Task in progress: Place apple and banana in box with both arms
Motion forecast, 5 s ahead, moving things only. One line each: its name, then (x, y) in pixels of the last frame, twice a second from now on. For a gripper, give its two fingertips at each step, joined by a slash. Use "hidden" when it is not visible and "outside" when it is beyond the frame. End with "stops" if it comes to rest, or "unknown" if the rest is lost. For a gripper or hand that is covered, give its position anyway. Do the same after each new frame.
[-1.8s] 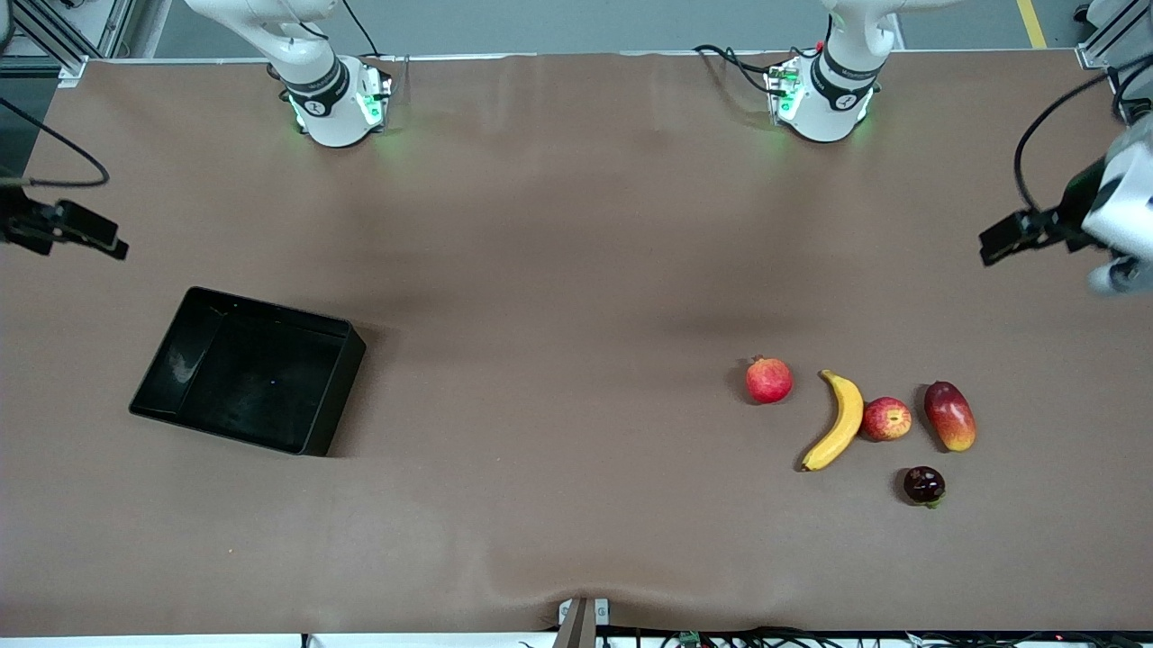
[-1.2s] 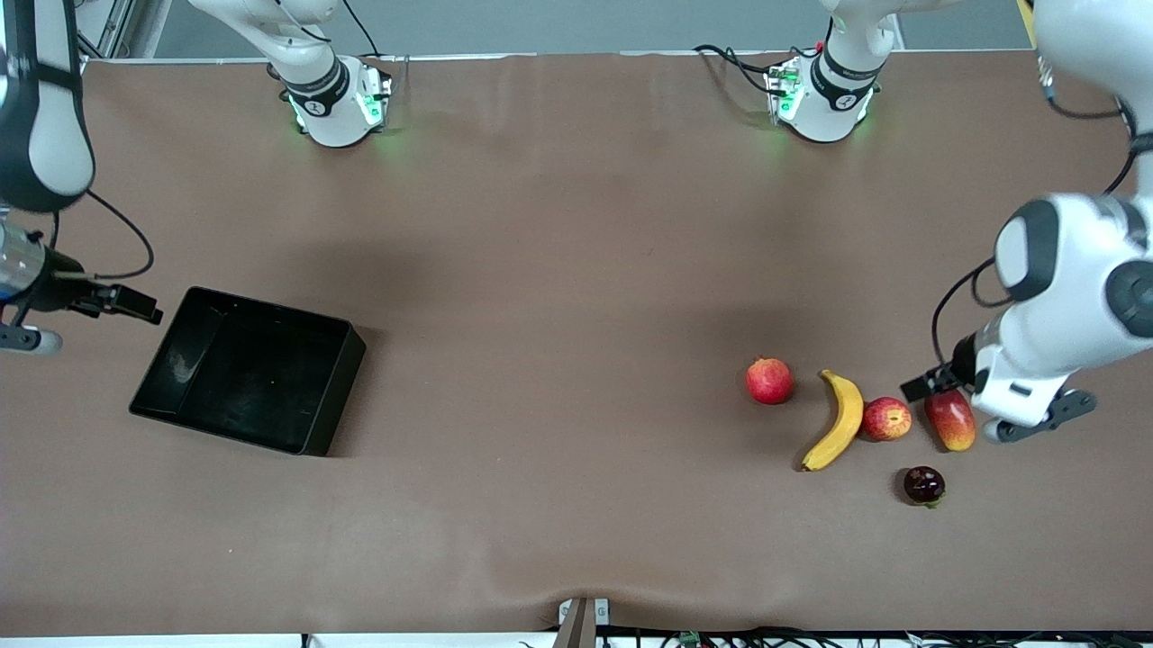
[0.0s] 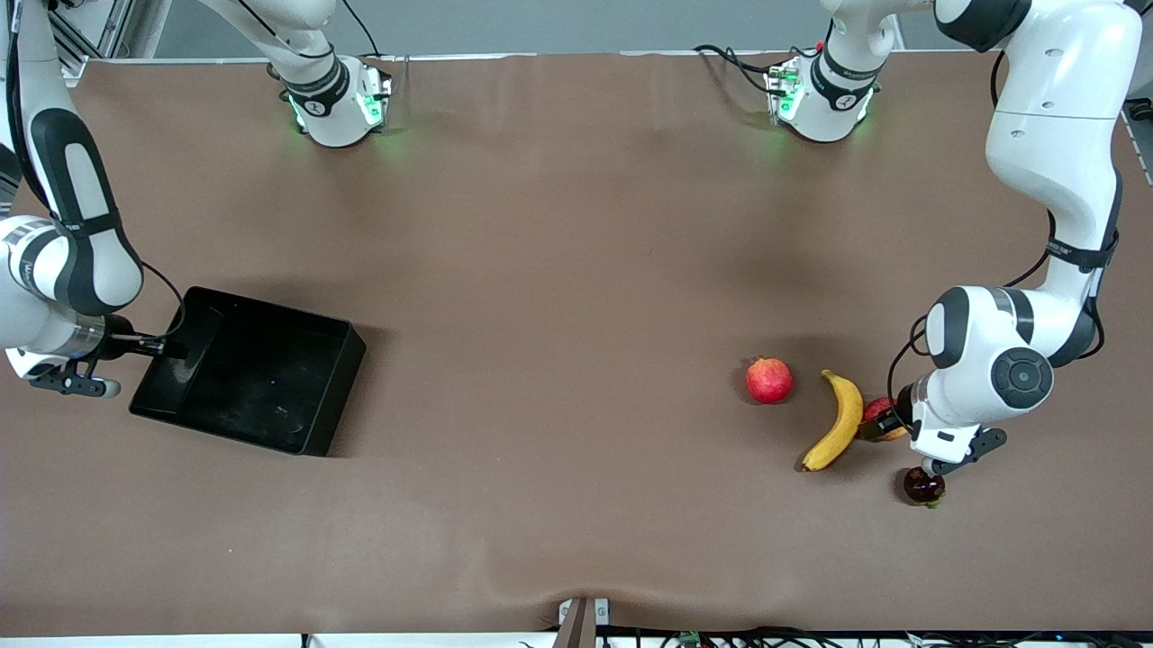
black box: (249, 371) (245, 364) (276, 354) (357, 342) (460, 331) (521, 323) (582, 315) (605, 312) stops
red-yellow apple: (886, 419) (897, 426) (898, 402) (890, 377) (881, 365) hidden hidden hidden hidden hidden (645, 302)
robot's left gripper: (867, 428)/(909, 406) (881, 435)/(914, 419) (889, 425)/(927, 410) (874, 380)/(919, 366) (829, 368)/(875, 357) (740, 335)/(783, 321) (642, 303)/(681, 287) (628, 300)/(662, 285) (631, 300)/(664, 286) (629, 313)/(666, 298) (665, 337)/(712, 312)
robot's right gripper: (151, 347)/(182, 352) (168, 352)/(170, 352) (163, 356)/(165, 356) (257, 350)/(260, 350) (400, 330)/(403, 330) (458, 322)/(460, 322) (512, 308)/(514, 308) (513, 309)/(527, 309) (489, 313)/(536, 314) (399, 337)/(449, 336) (316, 337)/(365, 336)

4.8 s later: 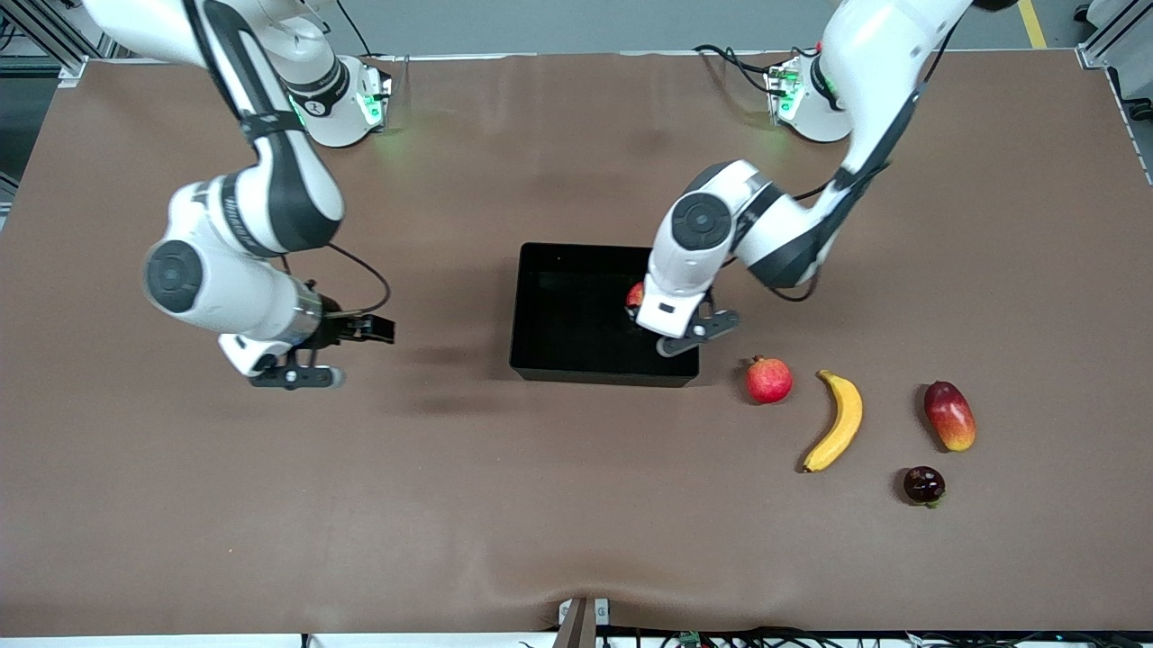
yellow banana: (839, 421) (839, 421) (839, 421) (842, 425) (847, 431) (806, 395) (701, 346) (613, 319) (569, 317) (561, 316) (559, 310)
robot's left gripper: (635, 328)/(680, 308) (755, 362)/(807, 337) (855, 397)/(908, 387) (829, 412)/(871, 406) (843, 415)/(864, 413) (819, 376)/(844, 374) (698, 326)/(723, 323) (601, 292)/(624, 291) (570, 295)/(591, 294) (564, 296)/(584, 295) (560, 295)/(580, 294)
robot's right gripper: (341, 339)/(391, 337) (253, 333)/(303, 330) (206, 290)/(265, 283) (155, 255)/(218, 250) (102, 223)/(168, 222) (67, 219)/(137, 220) (47, 220)/(121, 221) (48, 221)/(120, 225) (39, 223)/(111, 229) (59, 225)/(132, 227) (57, 225)/(130, 228)

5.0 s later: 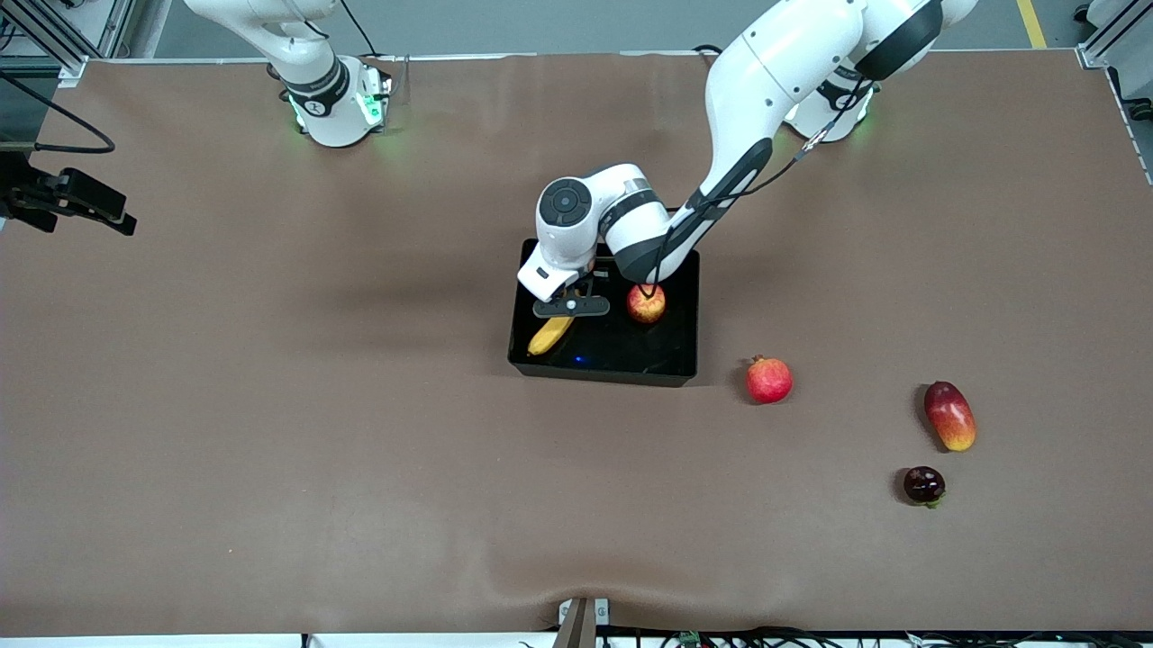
robot's left gripper: (560, 295)/(580, 294) (550, 305)/(586, 303) (584, 348)/(636, 339) (662, 366)/(717, 349) (718, 344)/(776, 319) (779, 303)/(843, 277) (803, 263)/(877, 246) (818, 300)/(889, 285) (928, 306)/(1006, 300) (961, 250)/(1042, 243) (982, 227)/(1064, 217)

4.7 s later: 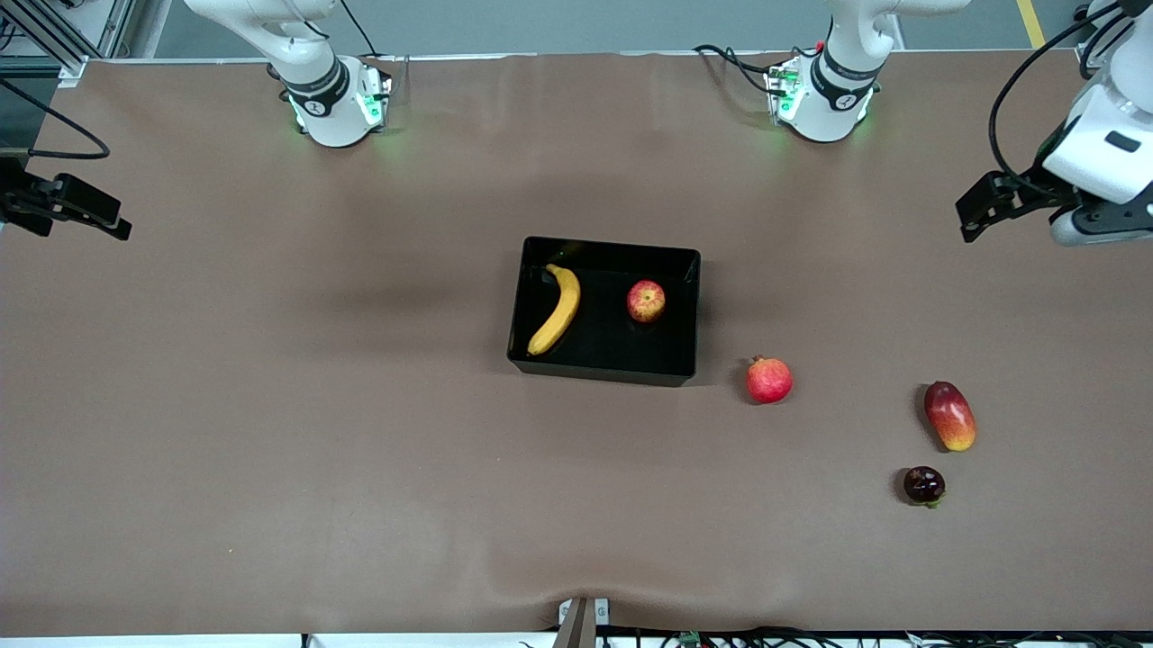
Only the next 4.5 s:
robot's left gripper: (968, 237)/(1049, 229) (984, 222)/(1066, 211) (978, 210)/(1060, 200) (976, 211)/(1058, 201) (959, 216)/(1040, 208) (873, 232)/(946, 227) (767, 260)/(833, 251) (748, 267)/(813, 256) (876, 244)/(948, 236) (926, 222)/(1003, 217)

